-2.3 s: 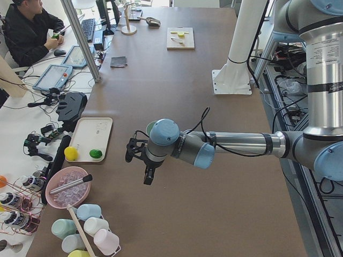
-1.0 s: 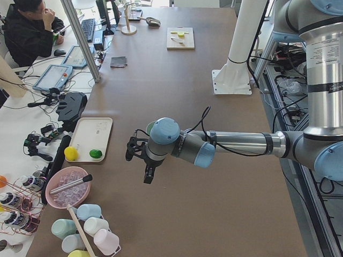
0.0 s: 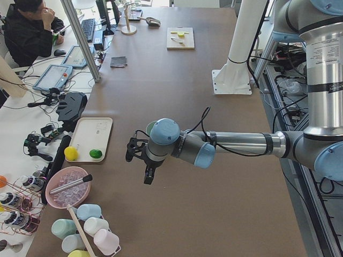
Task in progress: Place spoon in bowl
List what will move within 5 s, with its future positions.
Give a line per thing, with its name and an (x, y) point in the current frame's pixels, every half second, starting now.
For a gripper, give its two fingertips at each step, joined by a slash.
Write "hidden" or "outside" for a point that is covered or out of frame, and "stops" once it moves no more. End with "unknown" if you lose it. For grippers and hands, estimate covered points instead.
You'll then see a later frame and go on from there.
robot's left gripper: (147, 180)/(151, 161) (147, 180)/(151, 160) (148, 178)/(152, 159) (148, 176)/(152, 157) (147, 173)/(152, 154) (142, 152)/(148, 136) (144, 134)/(149, 119) (148, 136)/(153, 123) (148, 141)/(153, 128) (150, 143)/(155, 131) (153, 144)/(157, 135)
robot's right gripper: (172, 5)/(172, 2) (172, 6)/(172, 2) (172, 6)/(172, 2) (172, 5)/(172, 2) (172, 5)/(171, 2) (170, 7)/(169, 3) (170, 8)/(169, 6) (169, 9)/(168, 7) (169, 11)/(167, 9) (170, 14)/(168, 12) (170, 17)/(169, 15)

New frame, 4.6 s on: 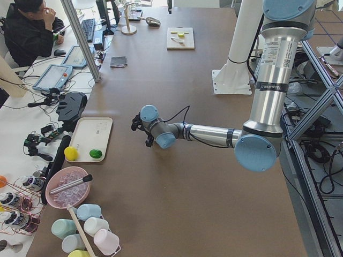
light green bowl: hidden hidden hidden (151, 102) (152, 86) (155, 76) (161, 77) (165, 77) stops
robot's left gripper: (151, 145)/(156, 132) (154, 142)/(157, 136) (155, 135)/(156, 134) (145, 108)/(145, 108) (149, 89)/(149, 88) (159, 83)/(159, 82) (165, 83)/(165, 83) (164, 85)/(165, 77) (160, 84)/(161, 73) stops
robot's right gripper: (170, 15)/(169, 13) (170, 17)/(169, 15) (170, 19)/(170, 16) (170, 23)/(170, 19) (169, 26)/(171, 22) (168, 27)/(171, 23) (168, 29)/(171, 24) (169, 31)/(172, 26) (170, 34)/(173, 29) (171, 37)/(174, 32) (169, 40)/(172, 36)

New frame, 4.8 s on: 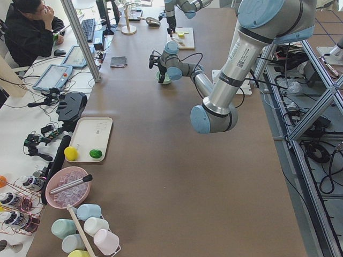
white spoon: (178, 40) (178, 40) (178, 40) (178, 40) (179, 38) (180, 37) (178, 35) (173, 35) (169, 39) (165, 47) (162, 55)
robot's left gripper: (159, 83)/(160, 72) (159, 84)/(160, 73) (159, 85)/(160, 74) (159, 86)/(160, 75) (159, 86)/(160, 75) (159, 86)/(160, 75) (158, 90)/(160, 79) (148, 107)/(152, 97) (139, 119)/(144, 108) (139, 131)/(145, 119) (143, 147)/(146, 134)
robot's right gripper: (171, 39)/(173, 35) (169, 40)/(172, 37) (172, 40)/(175, 36) (174, 41)/(177, 37) (175, 41)/(176, 39) (175, 40)/(176, 39) (175, 33)/(176, 33) (169, 35)/(169, 34) (163, 40)/(163, 40) (160, 49)/(160, 48) (155, 58)/(155, 58)

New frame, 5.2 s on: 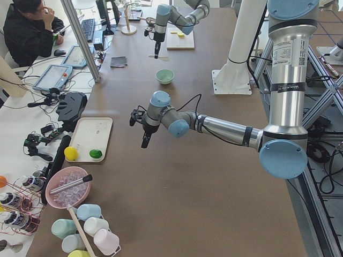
white spoon: (160, 58) (161, 63) (162, 68) (163, 73) (161, 76) stops
robot's left gripper: (143, 150)/(147, 136) (143, 152)/(146, 139) (143, 154)/(146, 141) (143, 155)/(146, 141) (143, 154)/(146, 141) (143, 157)/(149, 143) (137, 167)/(146, 152) (137, 176)/(145, 160) stops
robot's right gripper: (154, 62)/(154, 62) (155, 68)/(155, 68) (157, 73)/(157, 72) (157, 74)/(157, 73) (153, 68)/(154, 64) (150, 49)/(151, 44) (151, 32)/(150, 27) (159, 20)/(158, 16) (165, 13)/(164, 9) (165, 8)/(165, 4) (166, 7)/(166, 3)

